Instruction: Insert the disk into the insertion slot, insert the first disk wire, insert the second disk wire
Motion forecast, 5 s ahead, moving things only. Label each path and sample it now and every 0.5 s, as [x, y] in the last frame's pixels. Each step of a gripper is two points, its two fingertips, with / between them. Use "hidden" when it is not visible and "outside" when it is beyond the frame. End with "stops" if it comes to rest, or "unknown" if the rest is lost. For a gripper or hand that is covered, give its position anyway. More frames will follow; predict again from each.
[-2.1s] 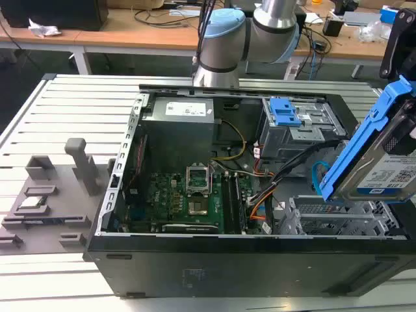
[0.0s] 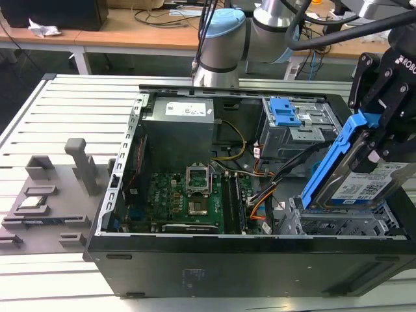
hard disk in blue caddy: [361, 164] [357, 166] [354, 169] [352, 171] [350, 174] [348, 177] [346, 180] [344, 184] [341, 187] [333, 201] [325, 214]
black robot gripper: [360, 168]/[357, 157] [356, 170]/[352, 159] [353, 173]/[350, 161] [351, 175]/[348, 164] [348, 178]/[345, 166] [347, 180]/[344, 167] [346, 182]/[342, 168] [344, 183]/[340, 169] [343, 185]/[339, 170] [342, 182]/[338, 171] [341, 179]/[338, 173]

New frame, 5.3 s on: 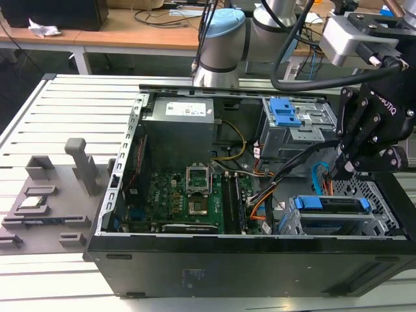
black robot gripper: [340, 177]/[337, 174] [340, 177]/[337, 174] [343, 179]/[340, 172] [347, 179]/[343, 170] [351, 173]/[348, 168] [350, 171]/[348, 168] [349, 170]/[347, 167] [348, 171]/[346, 167] [347, 172]/[345, 168] [347, 174]/[344, 170] [346, 176]/[343, 172]

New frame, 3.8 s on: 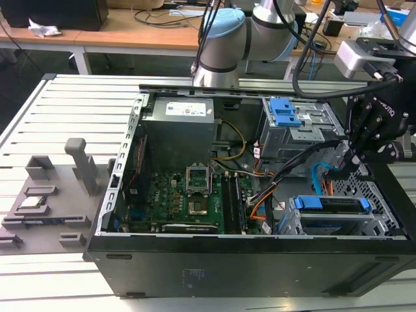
black robot gripper: [348, 171]/[346, 168] [347, 173]/[345, 169] [346, 175]/[343, 171] [345, 178]/[342, 173] [344, 180]/[341, 175] [345, 183]/[341, 178] [346, 187]/[342, 183] [348, 192]/[344, 187] [350, 196]/[345, 191] [350, 198]/[345, 194] [350, 199]/[345, 195]

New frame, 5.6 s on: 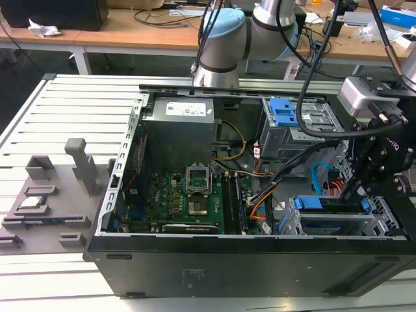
black robot gripper: [350, 200]/[345, 196] [350, 201]/[345, 197] [350, 201]/[345, 198] [350, 202]/[345, 198] [355, 196]/[350, 192] [360, 190]/[355, 185] [365, 184]/[360, 178] [367, 181]/[362, 175] stops

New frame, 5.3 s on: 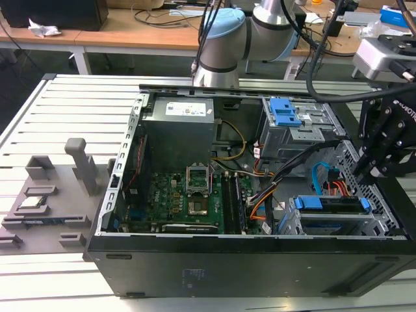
black robot gripper: [365, 183]/[359, 172] [352, 179]/[347, 169] [343, 177]/[339, 169] [336, 179]/[332, 170] [332, 182]/[329, 173] [333, 186]/[329, 177] [334, 189]/[330, 181] [335, 193]/[331, 186] [336, 197]/[332, 190] [336, 200]/[333, 194] [336, 200]/[333, 195]

